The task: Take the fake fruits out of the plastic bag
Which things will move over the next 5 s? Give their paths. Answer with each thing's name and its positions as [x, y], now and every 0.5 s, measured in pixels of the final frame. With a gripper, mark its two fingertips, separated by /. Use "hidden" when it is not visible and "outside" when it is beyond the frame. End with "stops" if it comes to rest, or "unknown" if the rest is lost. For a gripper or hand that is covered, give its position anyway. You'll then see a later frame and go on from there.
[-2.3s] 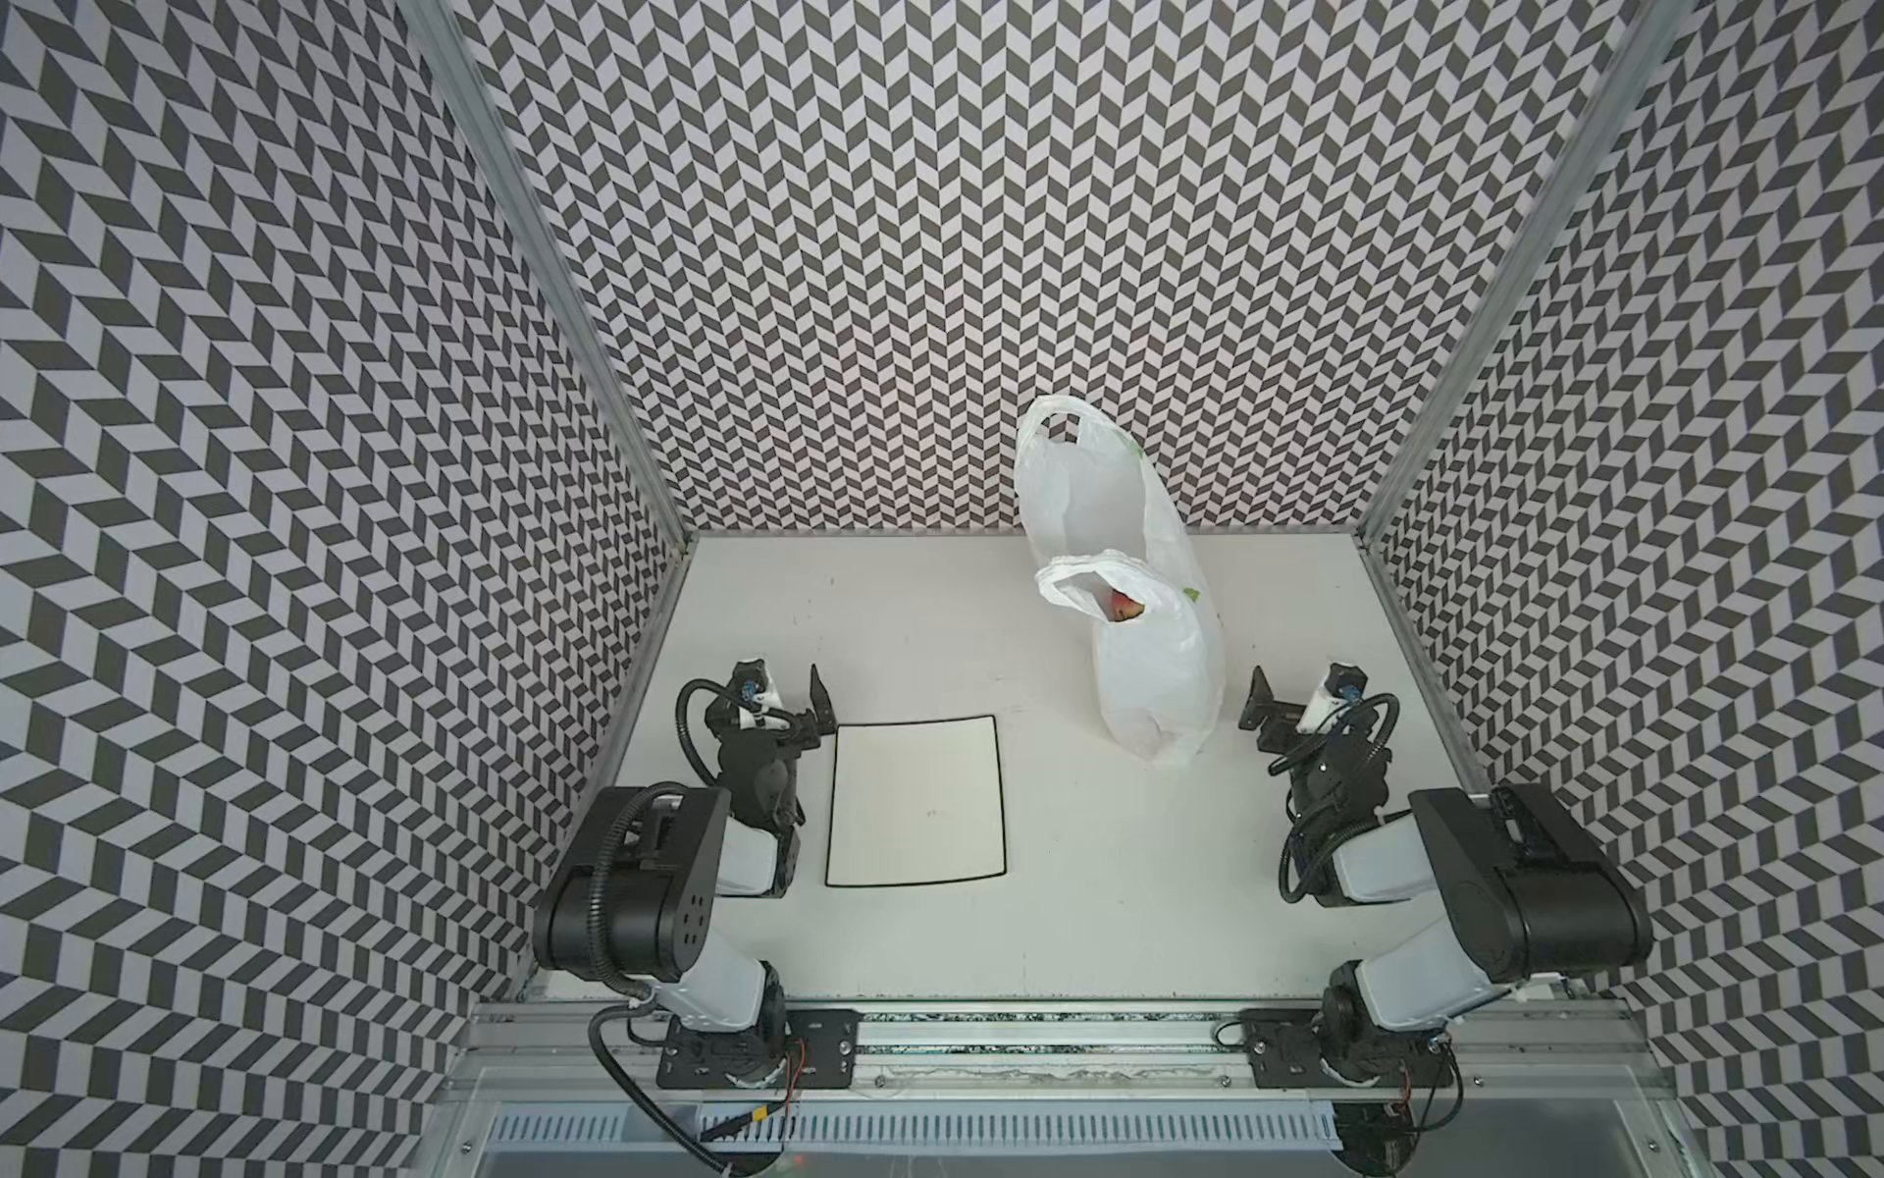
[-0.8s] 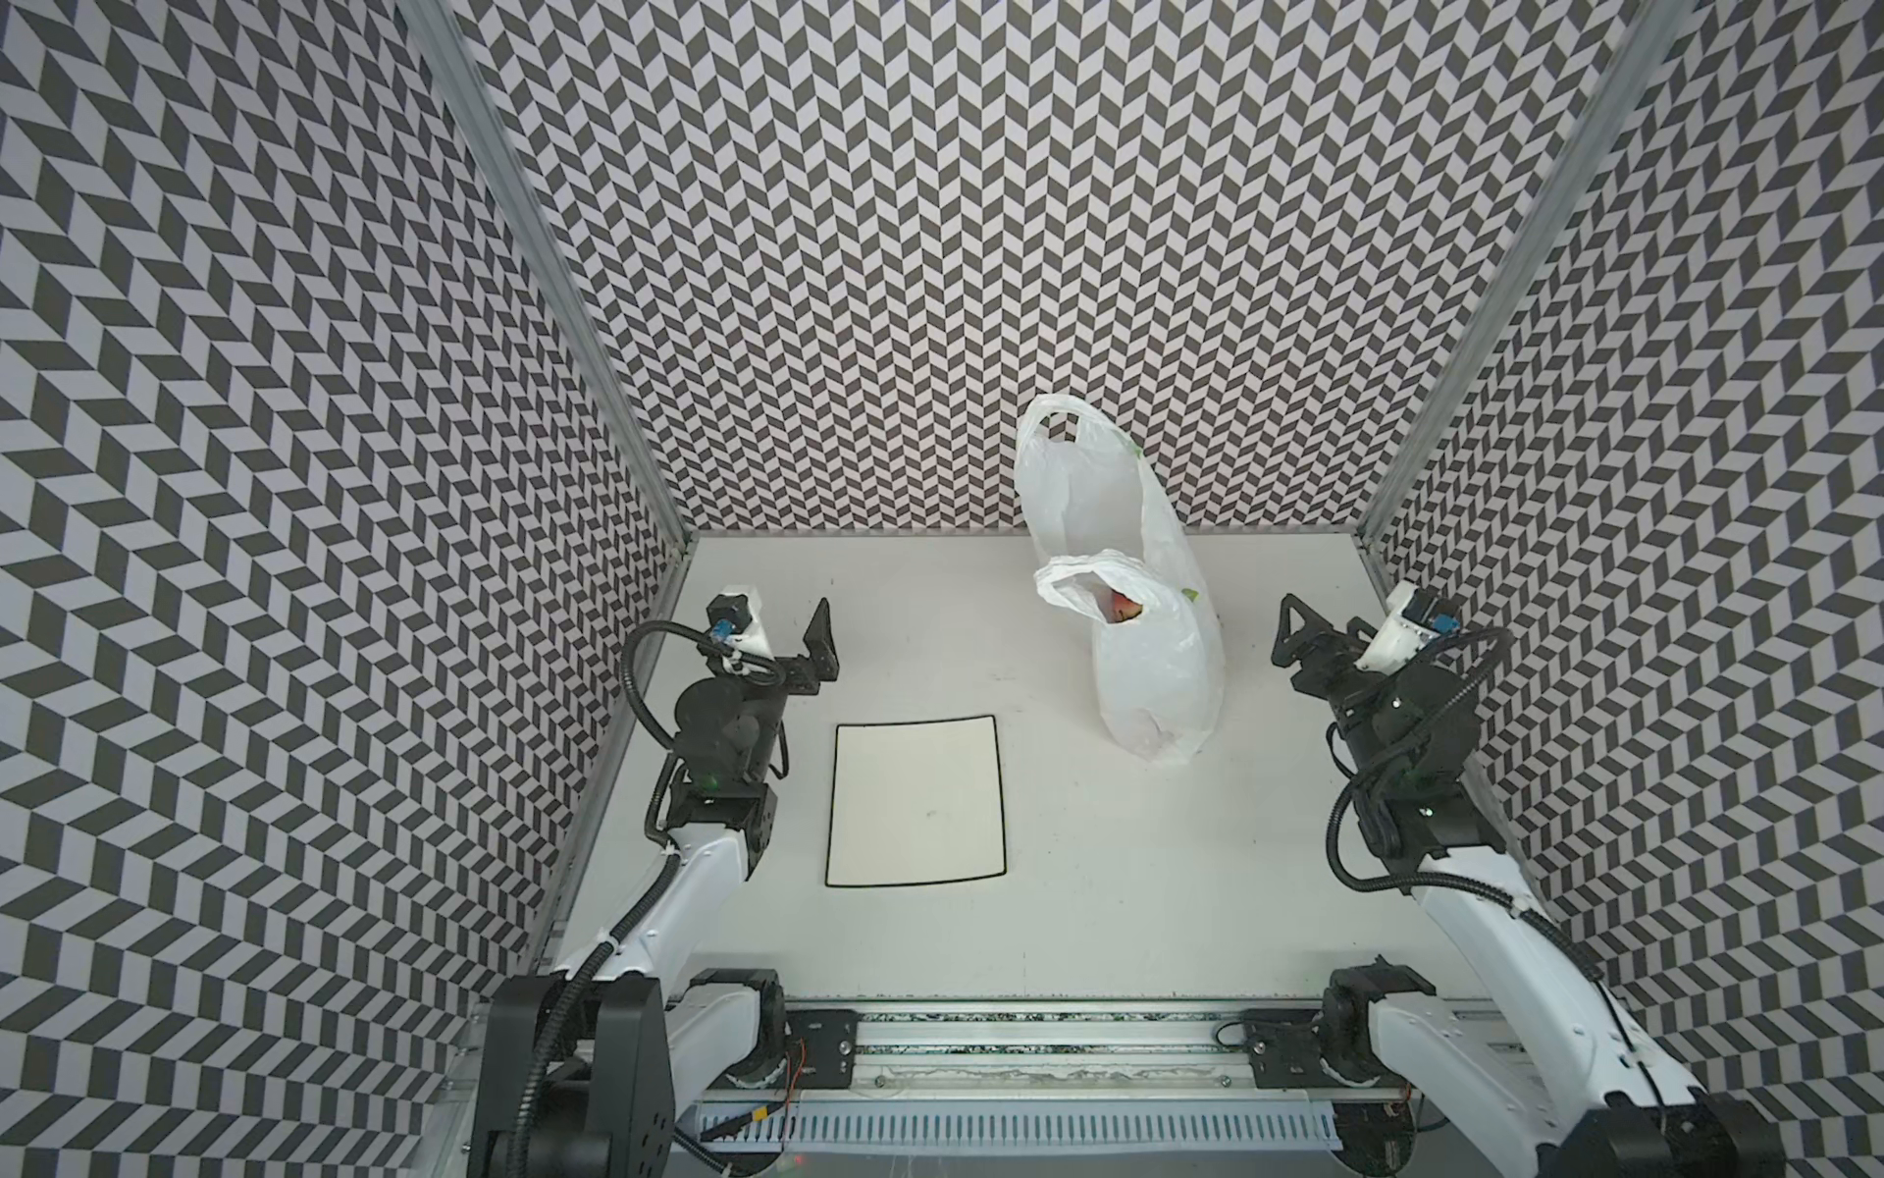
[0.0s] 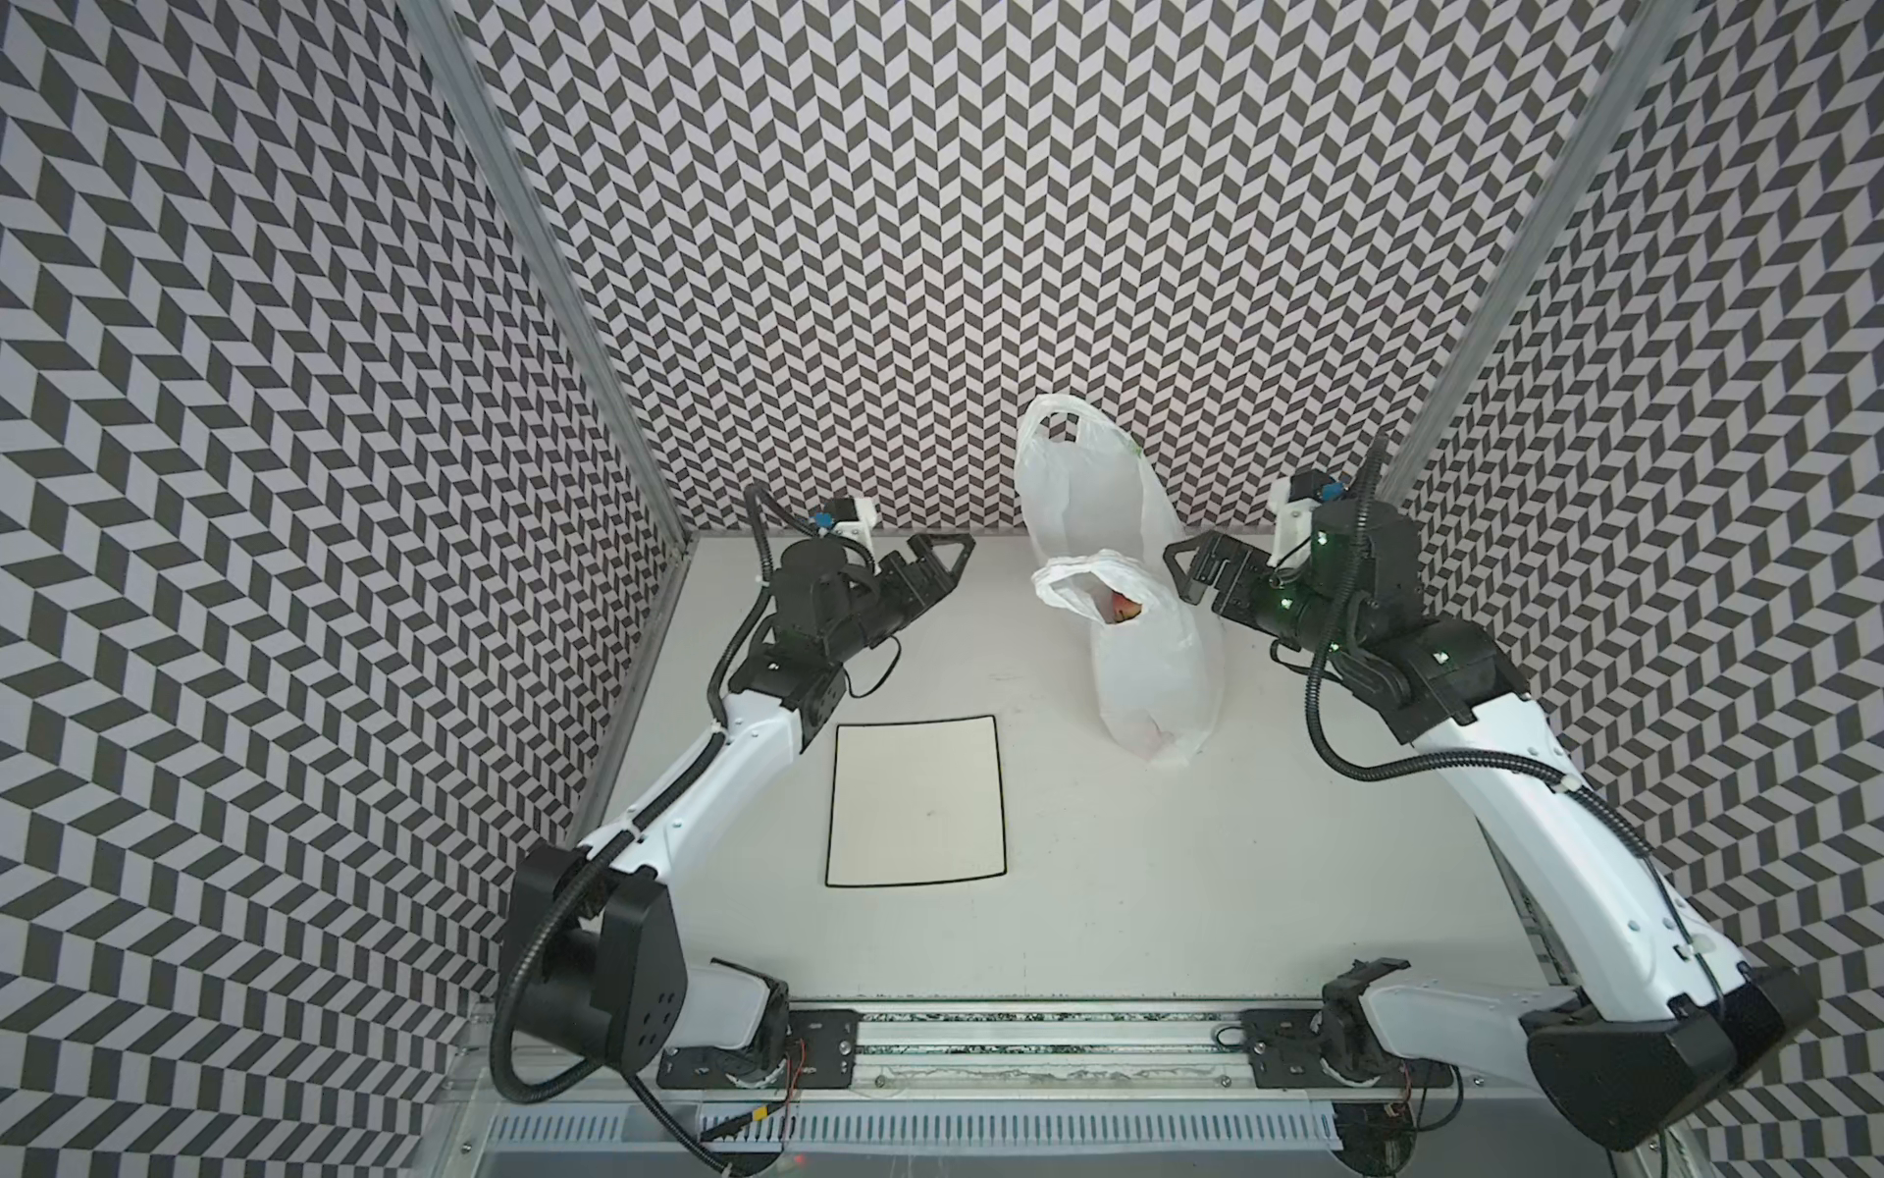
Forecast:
white plastic bag: [1127, 589] [1130, 588] [1133, 586] [1140, 597] [1114, 625] [1105, 633] [1101, 636] [1094, 645] [1104, 662] [1101, 613] [1121, 598]
fake strawberry with green leaves: hidden hidden hidden [1119, 669] [1105, 688] [1102, 691] [1101, 692] [1103, 696] [1097, 712] hidden hidden
fake red strawberry: hidden hidden hidden hidden [1083, 660] [1075, 662] [1071, 663] [1067, 665] [1056, 687] hidden [1092, 604]
fake red-yellow fruit: [1122, 607] [1123, 610] [1124, 612] [1126, 637] [1124, 658] [1122, 662] [1122, 663] [1119, 667] [1107, 678] hidden hidden
left gripper: [974, 539]/[948, 545] [1011, 553]/[992, 562] [1048, 567]/[1036, 579] [1100, 620]/[1088, 640] [1093, 624]/[1078, 664] [1016, 560]/[1001, 595] [990, 540]/[974, 564] [1010, 567]/[997, 578] [1018, 581]/[1011, 590] [1011, 499]/[1003, 508] [1039, 517]/[1032, 525]
right gripper: [1166, 551]/[1189, 595] [1176, 561]/[1198, 608] [1186, 571]/[1206, 621] [1188, 573]/[1208, 620] [1206, 558]/[1229, 610] [1215, 579]/[1243, 638] [1208, 603]/[1245, 663] [1183, 641]/[1227, 691] [1173, 703]/[1196, 726] [1183, 598]/[1197, 614] [1214, 585]/[1224, 601]

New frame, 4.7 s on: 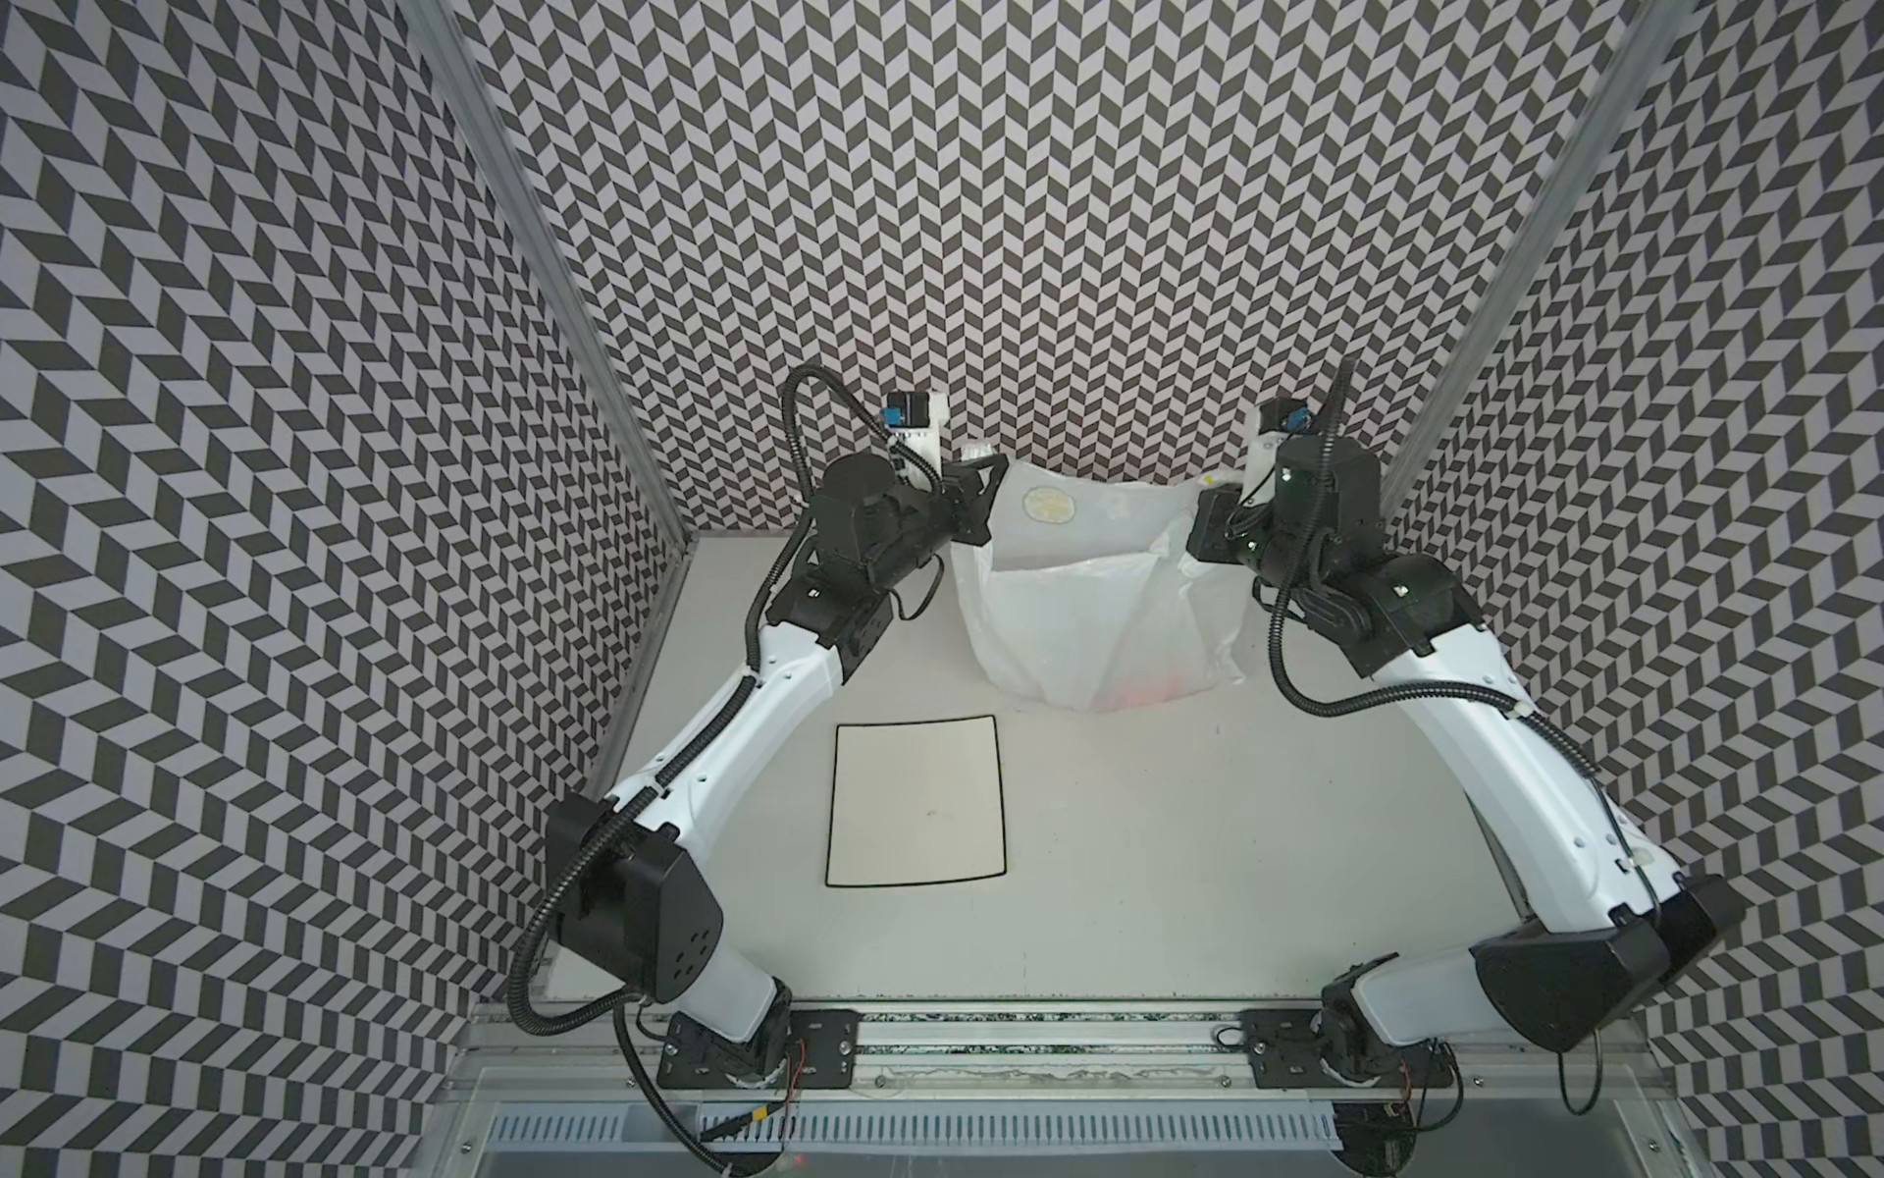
white plastic bag: [1098, 586] [1136, 607] [1183, 683] [1183, 683] [1177, 681] [1170, 690] [1161, 711] [1153, 721] [1145, 693] [1130, 682] [1125, 680]
fake strawberry with green leaves: hidden hidden [1110, 683] [1110, 683] [1104, 689] [1097, 693] [1094, 696] [1092, 698] hidden hidden [1066, 683]
fake red strawberry: hidden [1092, 604] [1074, 669] [1077, 669] [1073, 676] [1071, 680] hidden hidden hidden hidden hidden
left gripper: [1007, 456]/[998, 465] [1060, 557]/[1054, 565] [1071, 651]/[1066, 663] [1076, 666]/[1070, 677] [1062, 678]/[1056, 690] [1054, 699]/[1049, 710] [1056, 726]/[1050, 736] [1059, 750]/[1053, 759] stops
right gripper: [1189, 539]/[1201, 554] [1230, 616]/[1239, 633] [1278, 680]/[1275, 727] [1192, 651]/[1221, 708] [1137, 688]/[1169, 729] [1108, 712]/[1130, 744] [1091, 717]/[1109, 754] [1076, 713]/[1089, 752] [1070, 677]/[1076, 709] stops

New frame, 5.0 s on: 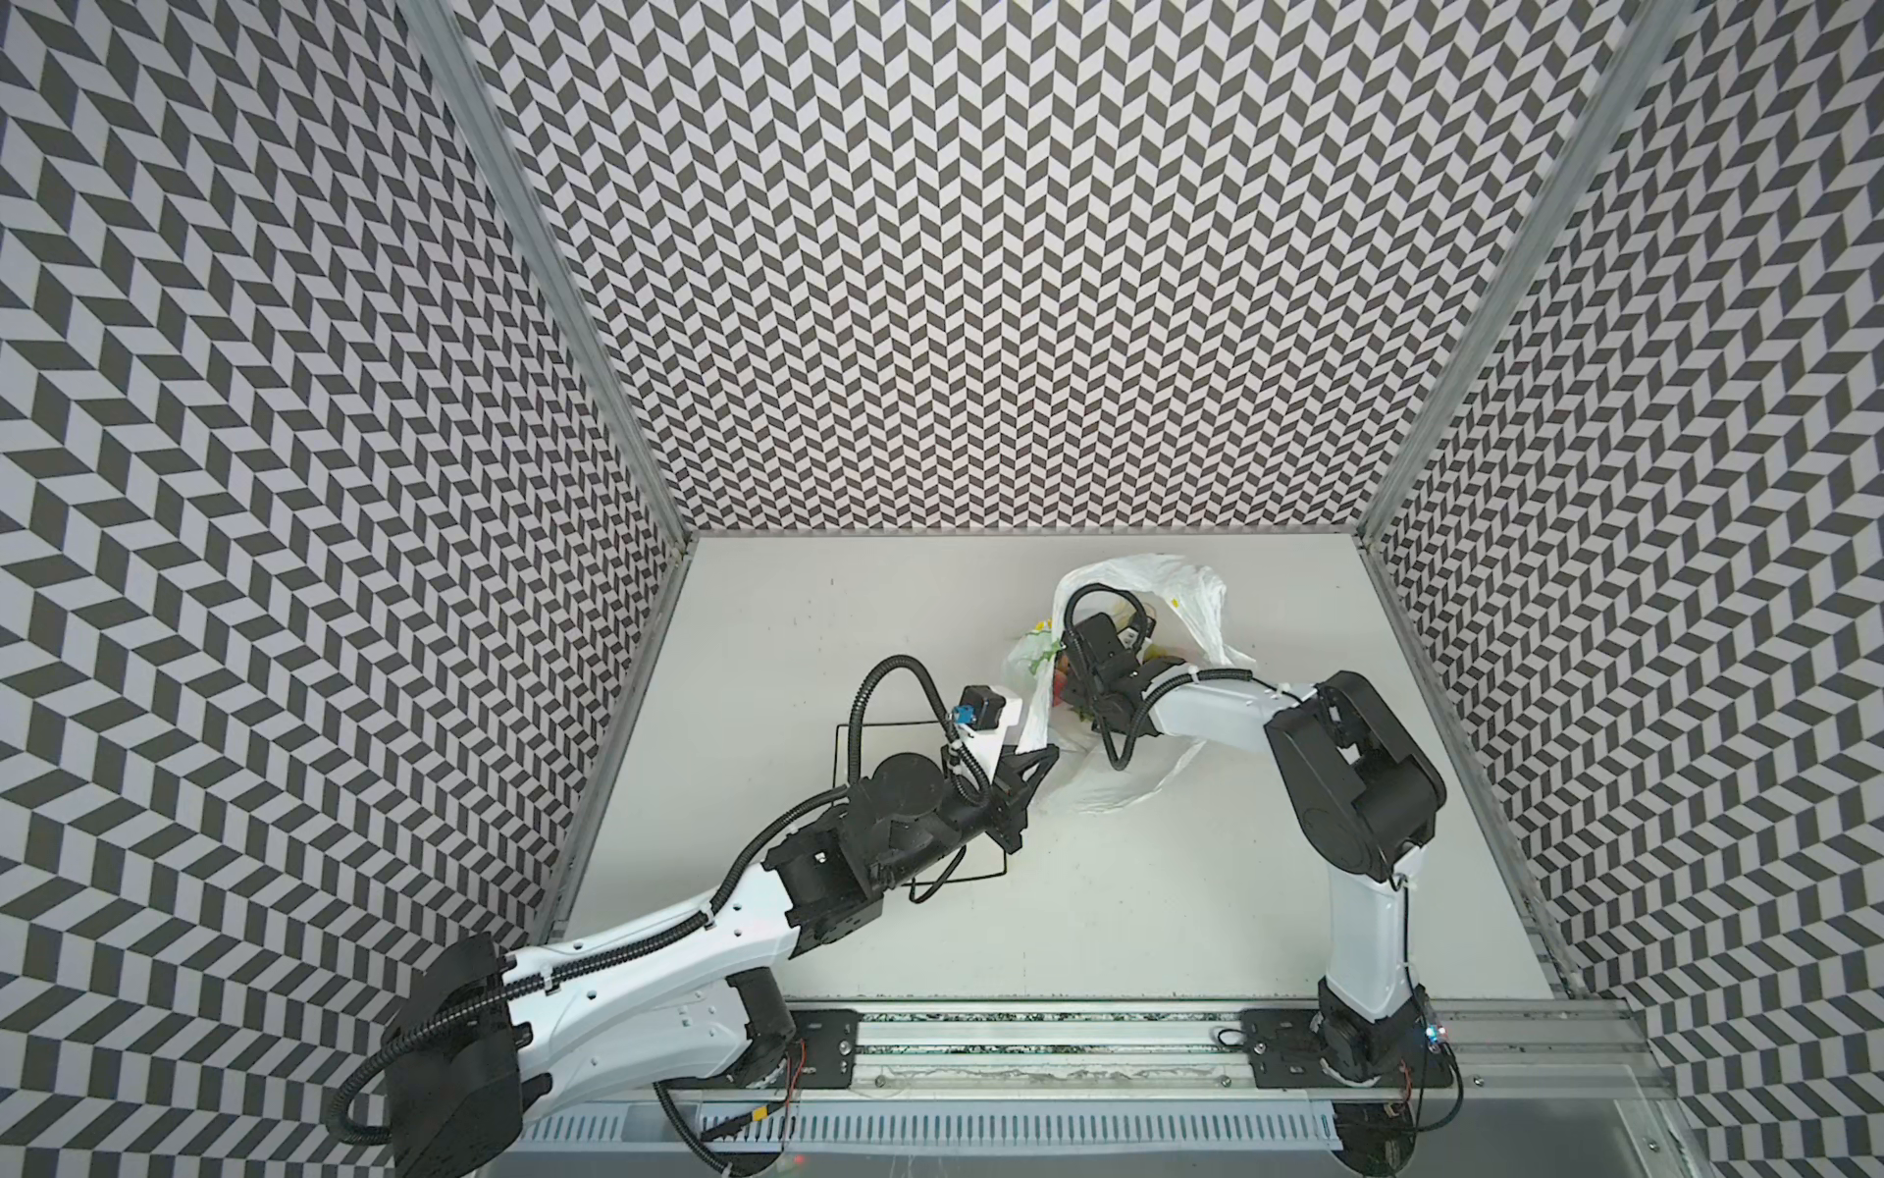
fake strawberry with green leaves: [1066, 683] [1095, 710] [1113, 718] [1151, 714] [1094, 765] [973, 852] [928, 849] hidden hidden [954, 822] [957, 822]
left gripper: [1060, 745]/[1054, 757] [1048, 725]/[1042, 735] [1050, 724]/[1044, 733] [1072, 746]/[1040, 759] [962, 664]/[886, 674] [851, 618]/[797, 653] [811, 623]/[773, 666] [815, 633]/[775, 674] [818, 633]/[777, 674] [848, 621]/[801, 663] [986, 663]/[913, 666]
right gripper: [1066, 669]/[1069, 704] [1080, 693]/[1086, 728] [1086, 705]/[1110, 747] [1136, 695]/[1127, 727] [1082, 737]/[1062, 790] [970, 829]/[951, 880] [932, 832]/[913, 870] [942, 807]/[915, 838] [947, 807]/[911, 837] [974, 886]/[927, 916] [1092, 748]/[1045, 769]

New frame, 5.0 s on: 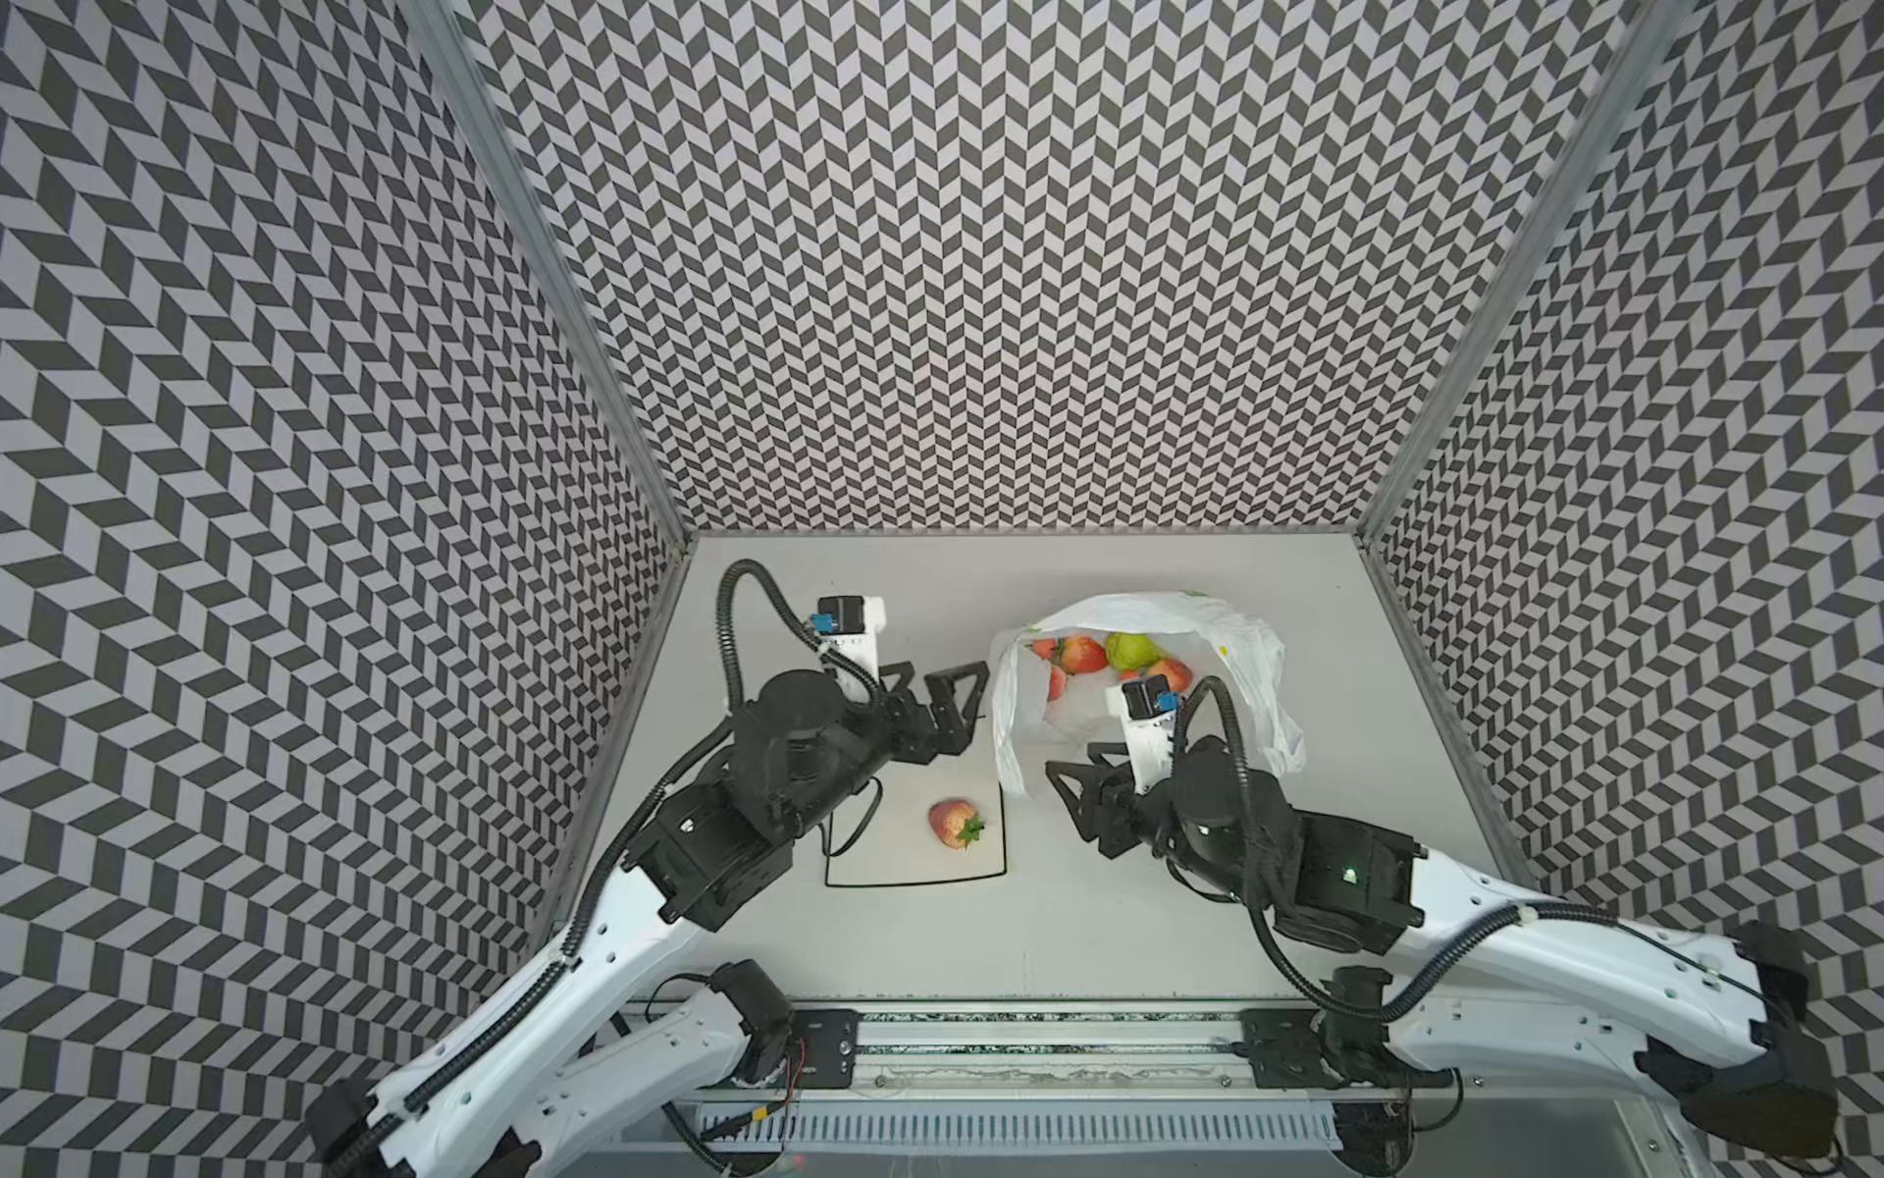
white plastic bag: [1139, 701] [1139, 701] [1126, 698] [1117, 685] [1109, 679] [1107, 677] [1131, 682] [1133, 687] [1132, 690] [1127, 698] [1126, 711]
fake red cherry with stem: [1133, 683] hidden hidden hidden hidden hidden hidden [1114, 696] [1089, 734] [1018, 795] [924, 878]
left gripper: [986, 663]/[913, 666] [1042, 710]/[1001, 710] [1015, 726]/[1003, 726] [1026, 731]/[1014, 731] [1034, 733]/[1022, 733] [1034, 731]/[1022, 731] [1032, 721]/[1020, 721] [1040, 708]/[1021, 706] [1037, 693]/[993, 687] [947, 651]/[883, 656] [795, 618]/[757, 656]
right gripper: [1092, 748]/[1045, 769] [1071, 733]/[1054, 757] [1073, 694]/[1064, 723] [1094, 658]/[1082, 682] [1101, 664]/[1092, 690] [1106, 668]/[1095, 697] [1122, 676]/[1108, 699] [1121, 690]/[1099, 705] [1099, 726]/[1075, 744] [1032, 778]/[1007, 810] [930, 858]/[911, 889]

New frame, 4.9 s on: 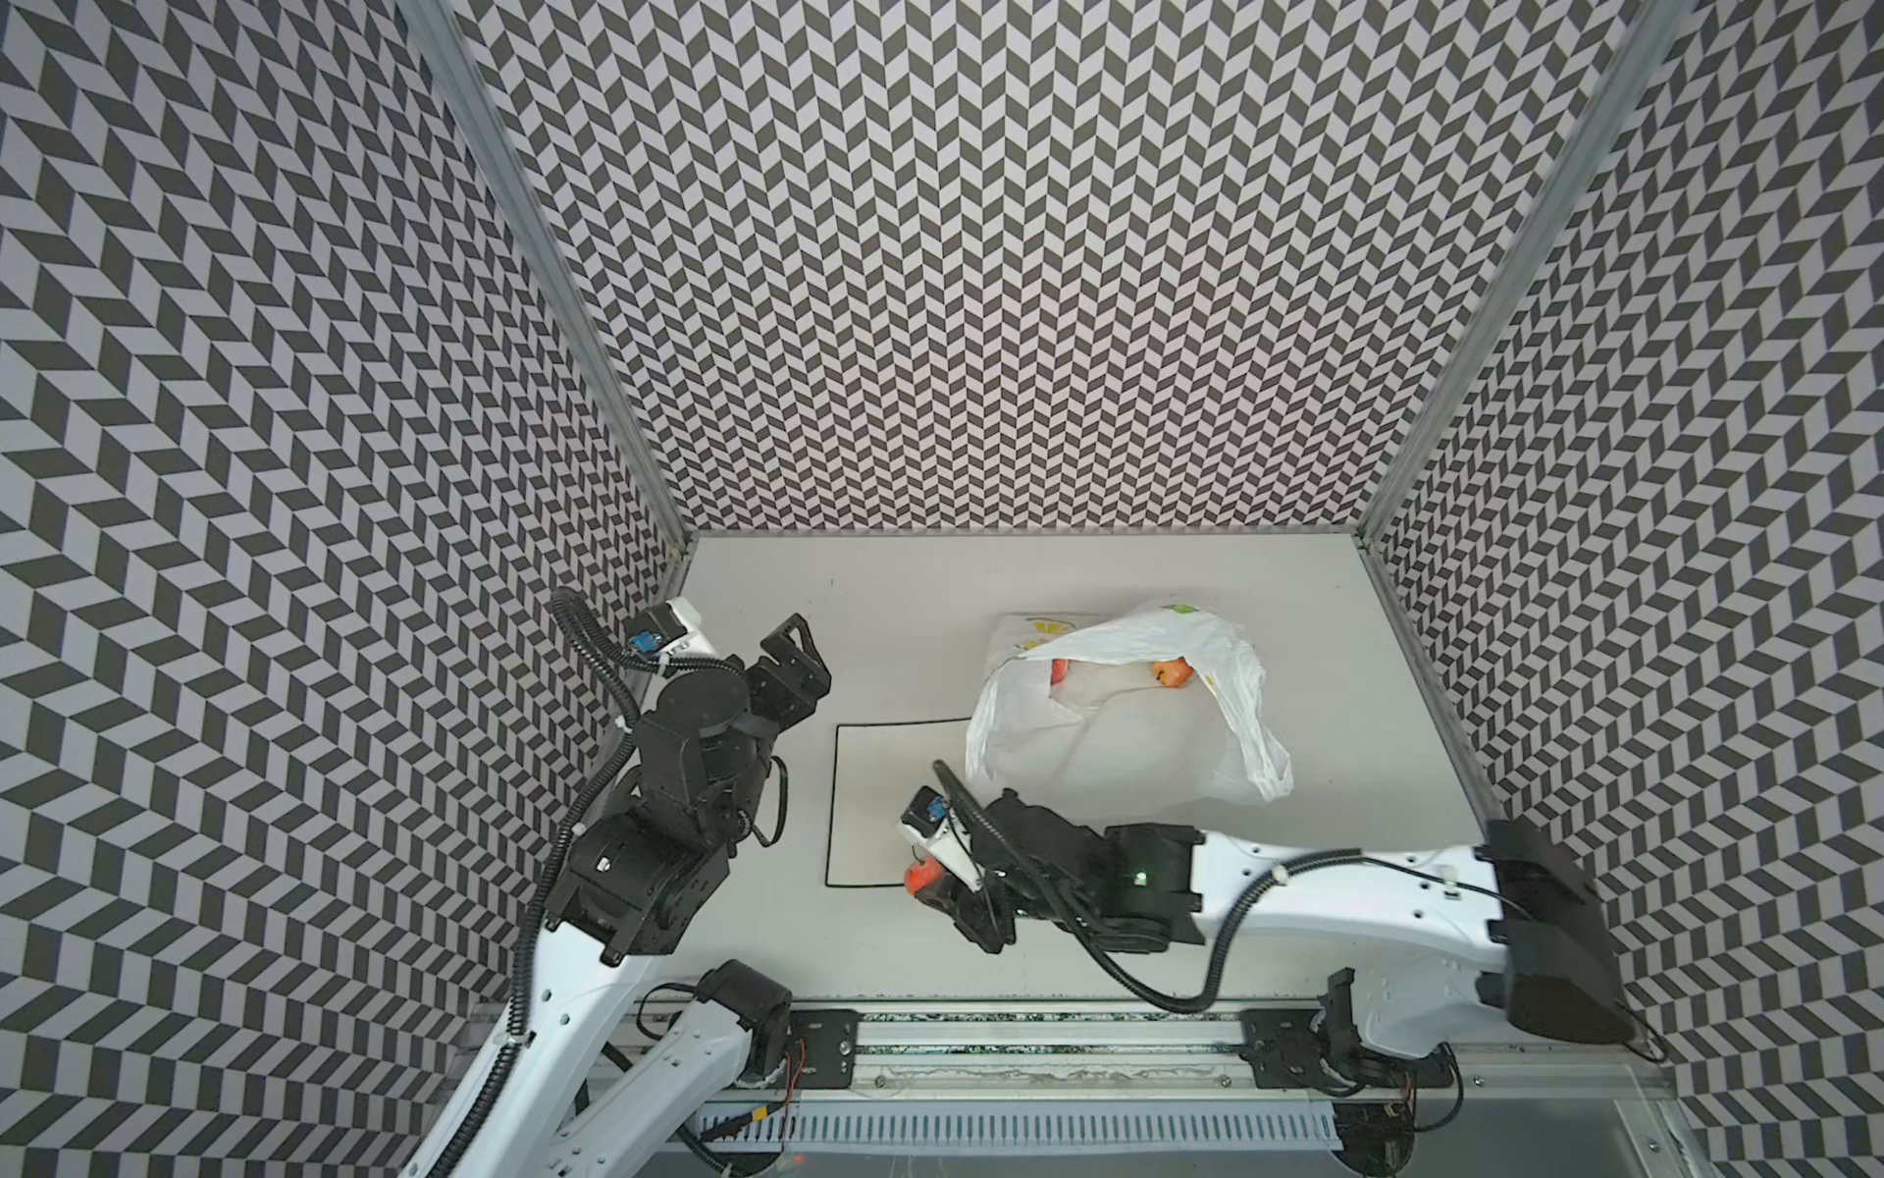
white plastic bag: [1127, 710] [1122, 715] [1116, 716] [1118, 716] [1119, 716] [1119, 716] [1119, 716] [1114, 711] [1107, 704] [1097, 691] [1083, 675]
fake red cherry with stem: [924, 878] hidden hidden [913, 825] stops
fake orange-red fruit: [1172, 671] [1172, 671] [1172, 674] [1172, 674] [1172, 674] [1172, 674] [1172, 674] hidden hidden [1154, 654] [1137, 635]
left gripper: [801, 616]/[762, 654] [772, 629]/[736, 667] [771, 633]/[733, 671] [787, 631]/[746, 669] [890, 651]/[830, 669] [1027, 739]/[983, 727] [1007, 733]/[995, 730] [1011, 733]/[999, 730] [1016, 733]/[1004, 730] [1016, 725]/[1004, 725] [1006, 717]/[994, 717]
right gripper: [933, 863]/[915, 895] [915, 837]/[895, 864] [918, 823]/[889, 847] [931, 842]/[897, 863] [1019, 827]/[978, 838] [1089, 769]/[1060, 780] [1066, 757]/[1036, 777] [1081, 695]/[1052, 713] [1089, 666]/[1060, 686] [1068, 660]/[1047, 681] [1051, 652]/[1031, 673]

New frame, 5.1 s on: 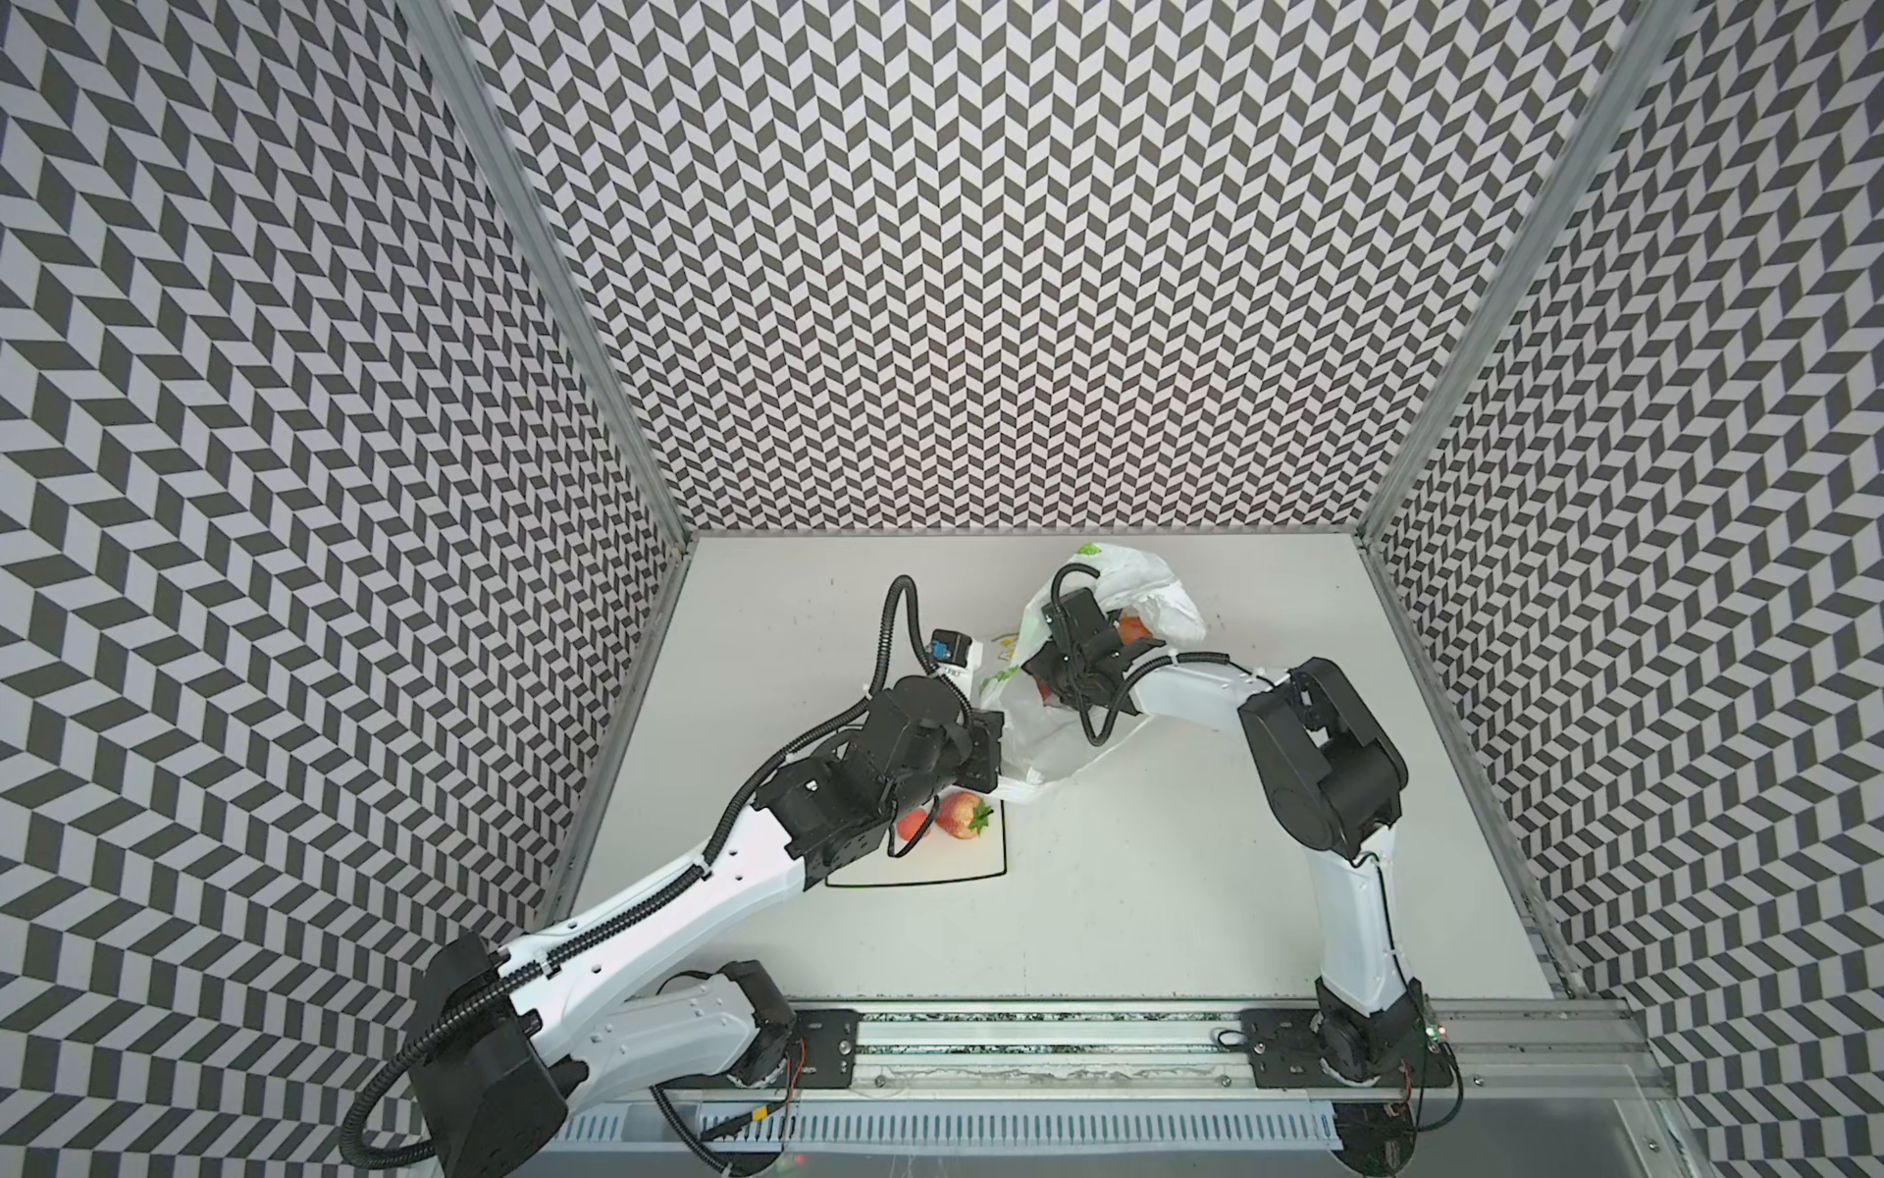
white plastic bag: [1080, 671] [1098, 671] [1089, 674] [1084, 679] [1092, 681] [1112, 683] stops
fake red strawberry: [1051, 692] [1080, 701] [1066, 695] [1061, 697] [1070, 705] [1091, 719] [1097, 739] [1073, 762] [918, 815] [839, 810] [880, 783]
left gripper: [1004, 716]/[992, 716] [995, 724]/[983, 724] [998, 733]/[986, 730] [998, 733]/[986, 730] [1000, 731]/[988, 729] [1003, 726]/[991, 725] [1008, 723]/[990, 723] [988, 704]/[948, 711] [806, 645]/[773, 674] [730, 639]/[701, 674] [759, 663]/[727, 692]
right gripper: [1048, 651]/[1027, 671] [1089, 660]/[1071, 680] [1066, 651]/[1045, 672] [1053, 668]/[1040, 694] [1067, 682]/[1056, 707] [1095, 698]/[1086, 727] [1105, 719]/[1096, 746] [1088, 743]/[1066, 760] [935, 793]/[908, 821] [848, 786]/[830, 816] [886, 751]/[868, 777]

